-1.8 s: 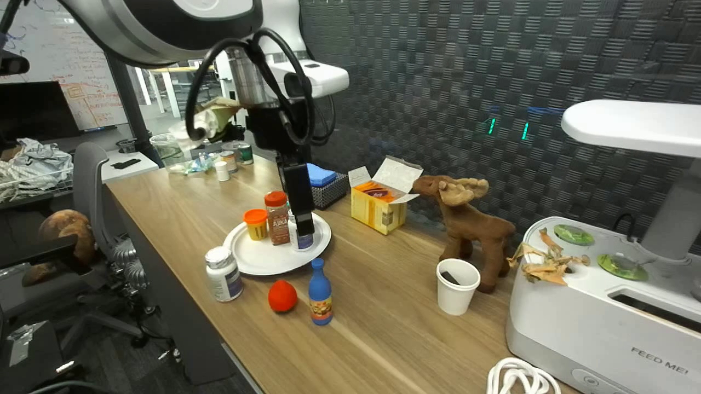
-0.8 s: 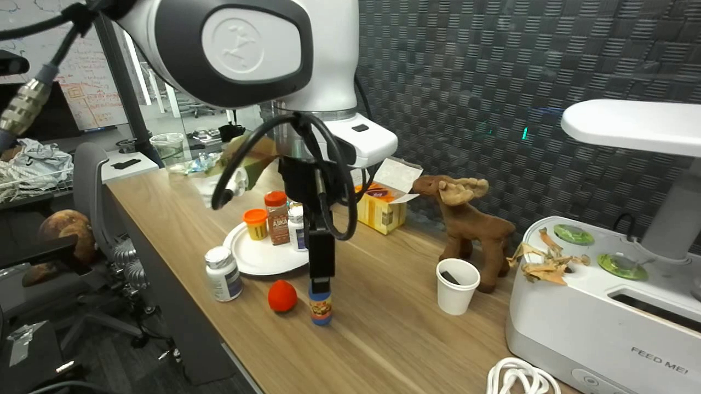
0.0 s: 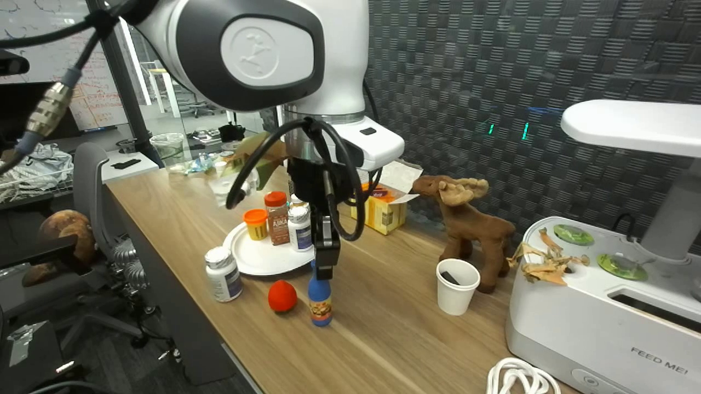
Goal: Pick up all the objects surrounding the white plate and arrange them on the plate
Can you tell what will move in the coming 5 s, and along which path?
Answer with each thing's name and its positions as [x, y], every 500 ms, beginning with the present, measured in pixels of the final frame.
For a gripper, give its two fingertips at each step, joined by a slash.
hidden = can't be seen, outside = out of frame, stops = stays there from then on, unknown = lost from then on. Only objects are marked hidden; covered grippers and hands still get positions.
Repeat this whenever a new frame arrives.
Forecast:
blue toy bottle: [320, 296] [320, 266] [307, 253] [292, 240] [294, 233] [288, 237] stops
gripper: [324, 279]/[323, 270] [323, 252]/[322, 245] [294, 201]/[292, 197] [294, 223]/[291, 218] [298, 215]/[294, 211] [293, 221]/[289, 217] [298, 223]/[283, 208] [292, 212]/[277, 190] [250, 246]/[246, 219] [230, 271]/[233, 239] [224, 282]/[230, 252]

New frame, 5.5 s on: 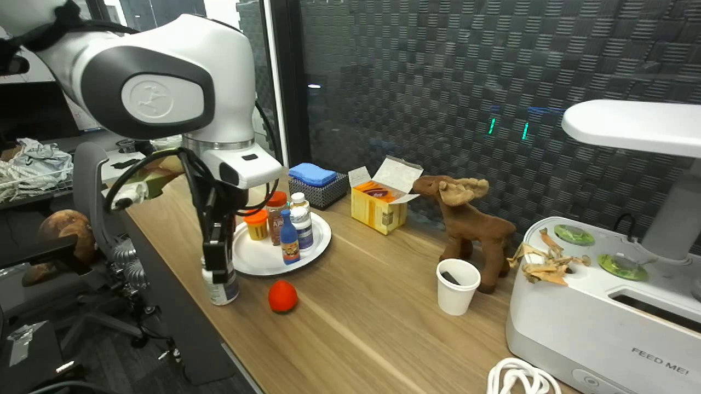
large white pill bottle: [220, 278] [223, 258] [229, 239] [254, 230] [258, 227] [256, 227] [256, 228] [256, 228] [256, 228] hidden hidden
gripper: [221, 281]/[225, 263] [219, 262]/[223, 246] [229, 240]/[232, 226] [255, 232]/[256, 218] [259, 230]/[259, 217] [256, 226]/[256, 207] [256, 215]/[261, 193] [238, 231]/[245, 204] [262, 290]/[248, 258] [289, 312]/[259, 282] [295, 309]/[264, 285]

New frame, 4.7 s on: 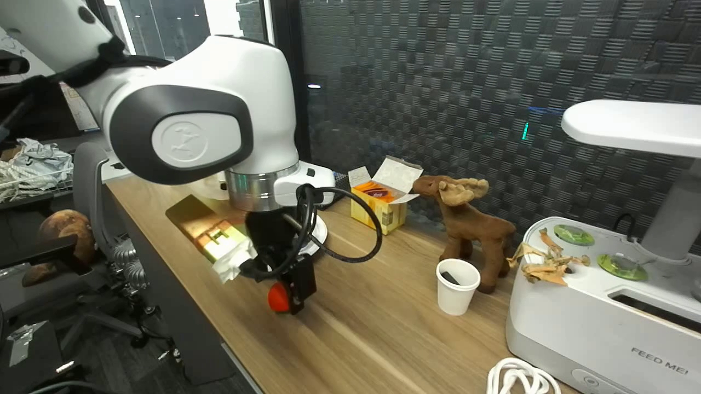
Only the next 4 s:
red toy tomato: [283, 297] [282, 296] [280, 292] [262, 257] [232, 249] [238, 249] [248, 242] [252, 252] [254, 251]
gripper: [296, 309]/[262, 281] [287, 311]/[264, 293] [284, 307]/[266, 293] [266, 271]/[253, 259] [229, 258]/[219, 248] [235, 263]/[224, 251] [249, 253]/[236, 242] [253, 246]/[231, 231] [253, 234]/[224, 216]

